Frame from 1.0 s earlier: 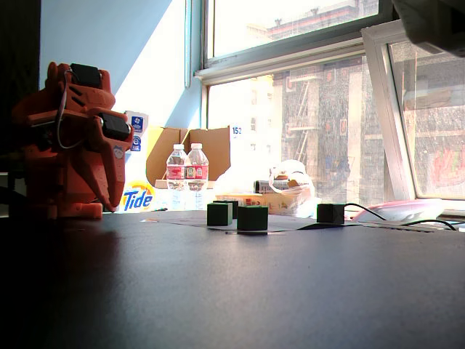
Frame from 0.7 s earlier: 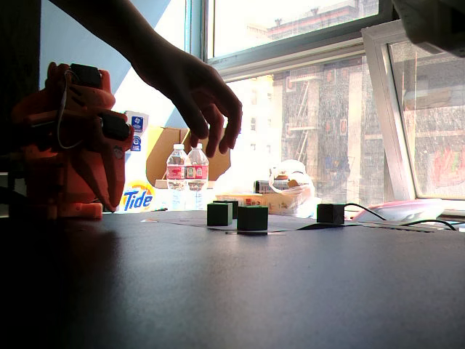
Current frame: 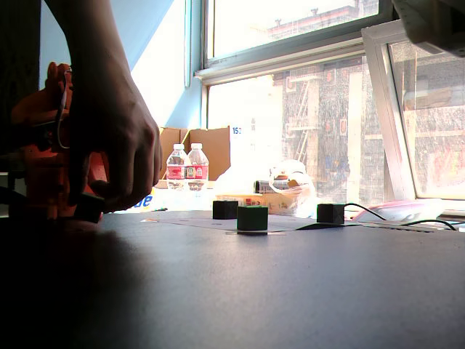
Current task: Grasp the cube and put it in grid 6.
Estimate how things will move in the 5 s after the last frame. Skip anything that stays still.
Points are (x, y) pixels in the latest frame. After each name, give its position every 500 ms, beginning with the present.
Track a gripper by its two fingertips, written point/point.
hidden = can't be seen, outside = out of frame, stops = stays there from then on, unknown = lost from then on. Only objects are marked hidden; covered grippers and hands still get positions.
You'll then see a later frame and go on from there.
green cube: (89, 209) (76, 217) (76, 217) (76, 217) (76, 217) (76, 217) (78, 217) (80, 211) (167, 154) (207, 204) (214, 214)
orange robot gripper: (113, 212)/(116, 207) (113, 212)/(116, 207) (117, 212)/(120, 207) (107, 197)/(116, 190) (80, 160)/(101, 149) (68, 207)/(81, 207) (70, 223)/(73, 226) (72, 220)/(76, 222) (156, 165)/(176, 162) (196, 213)/(224, 212) (200, 208)/(248, 197)

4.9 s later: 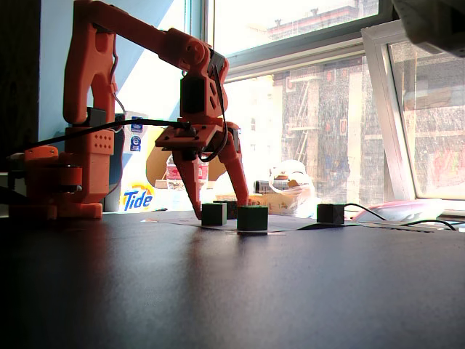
orange robot gripper: (200, 220)/(245, 212) (199, 161)/(259, 137) (123, 178)/(156, 145) (110, 186)/(129, 163) (113, 192)/(120, 183) (114, 195)/(117, 190) stops

